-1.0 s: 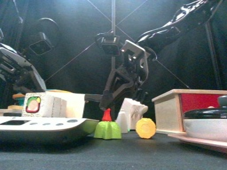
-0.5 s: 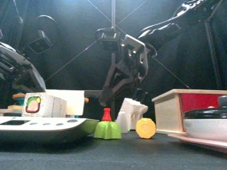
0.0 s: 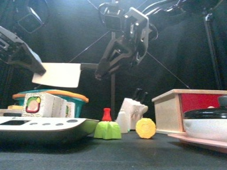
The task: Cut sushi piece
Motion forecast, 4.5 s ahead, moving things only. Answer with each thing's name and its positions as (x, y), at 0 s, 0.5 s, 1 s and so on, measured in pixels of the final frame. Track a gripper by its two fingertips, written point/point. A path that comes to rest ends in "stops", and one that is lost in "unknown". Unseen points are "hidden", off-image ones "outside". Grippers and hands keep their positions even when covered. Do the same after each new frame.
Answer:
toy cleaver with white blade and black handle: (63, 73) (58, 71) (58, 78) (57, 81) (56, 86) (54, 96) (53, 102) stops
left gripper: (43, 75)/(45, 72) (37, 73)/(39, 70) (35, 81)/(38, 78) (34, 84)/(37, 81) (33, 87)/(36, 85) (28, 97)/(32, 95) (25, 104)/(30, 102) (25, 104)/(32, 102) (26, 105)/(33, 103) (27, 105)/(34, 103)
right gripper: (97, 77)/(100, 79) (95, 74)/(98, 76) (95, 79)/(98, 81) (94, 84)/(98, 85) (94, 89)/(97, 91) (93, 99)/(96, 100) (92, 105)/(95, 106) stops

